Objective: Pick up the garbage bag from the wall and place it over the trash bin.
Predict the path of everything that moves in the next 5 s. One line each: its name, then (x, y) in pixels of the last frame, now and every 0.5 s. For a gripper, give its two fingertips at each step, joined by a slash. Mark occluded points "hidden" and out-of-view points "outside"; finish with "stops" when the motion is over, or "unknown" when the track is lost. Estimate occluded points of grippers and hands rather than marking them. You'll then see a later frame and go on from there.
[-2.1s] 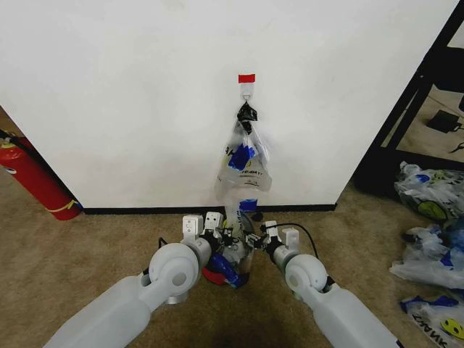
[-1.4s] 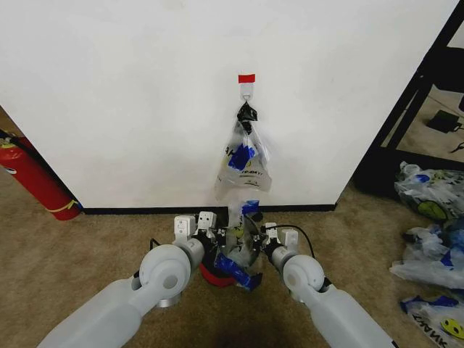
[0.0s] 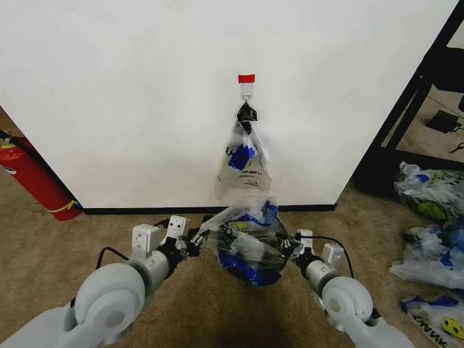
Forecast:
robot's left gripper: (199, 230)/(209, 232) (204, 204)/(230, 223) (251, 208)/(273, 231) (258, 213)/(273, 232) (262, 216)/(267, 221) (266, 222)/(266, 222) (264, 217)/(273, 231) (264, 220)/(267, 224) (268, 211)/(269, 211) (244, 187)/(244, 187) (216, 197)/(216, 197)
robot's right gripper: (278, 234)/(278, 234) (280, 236)/(280, 236) (281, 236)/(281, 236) (282, 235)/(281, 235) (279, 235)/(279, 235) (280, 235)/(280, 235) (279, 236)/(279, 236) (279, 234)/(279, 234) (279, 235)/(279, 235) (276, 233)/(276, 233) (283, 221)/(283, 221)

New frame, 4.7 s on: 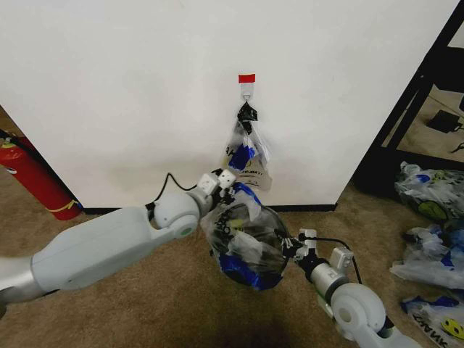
clear plastic bag with blue tape: (245, 236) (250, 233) (254, 229) (264, 222) (270, 220) (269, 221) (267, 222) (268, 221) (272, 218) stops
red and black trash bin: (249, 244) (255, 236) (258, 231) (268, 223) (274, 221) (272, 221) (271, 222) (271, 221) (274, 219) stops
robot's left gripper: (232, 185)/(232, 185) (212, 202)/(212, 202) (193, 193)/(201, 196) (185, 209)/(210, 214) (231, 248)/(261, 250) (254, 247)/(277, 244) (260, 249)/(274, 248) (266, 250)/(266, 250) (258, 259)/(258, 259) (252, 253)/(253, 253) (258, 253)/(275, 253)
robot's right gripper: (277, 229)/(277, 229) (289, 218)/(289, 218) (286, 223)/(286, 223) (295, 219)/(295, 219) (301, 219)/(301, 219) (300, 220)/(300, 220) (299, 220)/(299, 220) (297, 220)/(297, 220) (303, 216)/(303, 216) (306, 217)/(306, 217) (302, 218)/(302, 218)

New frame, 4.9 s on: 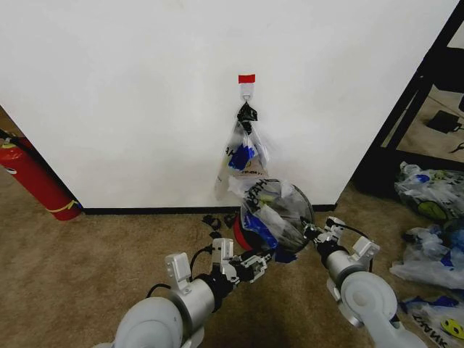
clear plastic bag with blue tape: (274, 217) (272, 218) (272, 215) (275, 209) (275, 212) (273, 219) (271, 223) stops
robot's left gripper: (259, 252)/(272, 251) (253, 251)/(281, 250) (255, 248)/(280, 245) (260, 245)/(272, 244) (261, 248)/(262, 248) (263, 251)/(263, 251) (264, 249)/(268, 249) (262, 252)/(281, 250) (262, 254)/(289, 250) (268, 256)/(293, 252) (273, 251)/(283, 250)

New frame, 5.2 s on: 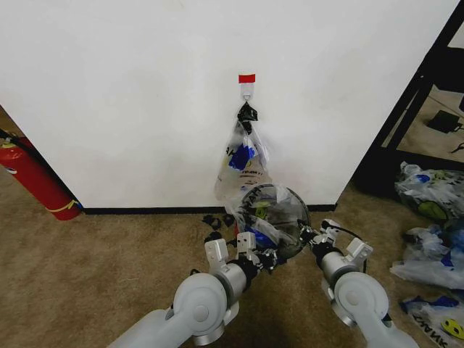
robot's left gripper: (275, 250)/(279, 249) (274, 251)/(274, 251) (270, 272)/(270, 272) (257, 260)/(257, 260) (242, 264)/(252, 265) (210, 252)/(238, 255) (209, 208)/(235, 203) (209, 208)/(233, 201) (221, 206)/(236, 203) (227, 204)/(229, 204) (229, 205)/(230, 205)

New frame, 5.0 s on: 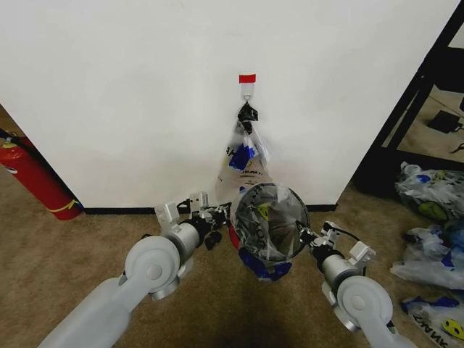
clear plastic bag with blue tape: (269, 229) (269, 230) (269, 230) (270, 230) (270, 229) (272, 229) (272, 229) (271, 227) (275, 225) (290, 215) (291, 215)
red and black trash bin: (270, 223) (269, 223) (270, 224) (271, 223) (271, 222) (272, 222) (273, 221) (271, 220) (274, 218) (284, 209) (285, 209)
robot's left gripper: (229, 205)/(230, 205) (225, 207)/(231, 205) (227, 207)/(238, 204) (223, 208)/(241, 202) (224, 205)/(239, 200) (229, 208)/(240, 204) (240, 207)/(240, 207) (234, 208)/(234, 208) (197, 202)/(205, 200) (227, 238)/(245, 234) (246, 238)/(265, 234)
robot's right gripper: (298, 222)/(298, 222) (298, 222)/(298, 222) (299, 222)/(299, 222) (299, 221)/(299, 221) (299, 221)/(299, 220) (301, 220)/(300, 220) (301, 219)/(301, 219) (299, 219)/(299, 219) (302, 219)/(302, 219) (319, 219)/(319, 219) (319, 217)/(319, 217)

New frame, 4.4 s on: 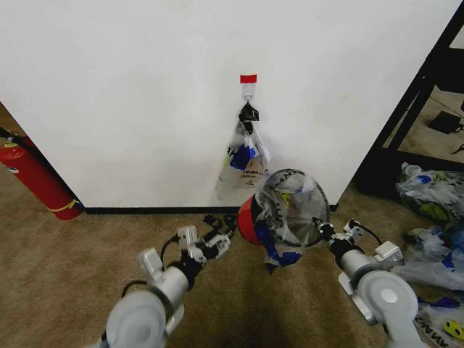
clear plastic bag with blue tape: (290, 215) (291, 215) (292, 214) (294, 214) (289, 214) (284, 214) (284, 215) (282, 218) (284, 223) (288, 225) (291, 222)
red and black trash bin: (284, 210) (285, 209) (285, 209) (286, 209) (282, 210) (278, 212) (279, 213) (281, 216) (285, 220) (288, 223) (291, 222)
robot's left gripper: (220, 233)/(236, 229) (244, 236)/(263, 232) (254, 235)/(265, 232) (262, 232)/(262, 232) (252, 231)/(252, 231) (242, 231)/(242, 231) (219, 231)/(231, 230) (215, 220)/(234, 224) (262, 220)/(265, 222) (283, 225)/(283, 225) (293, 221)/(293, 222)

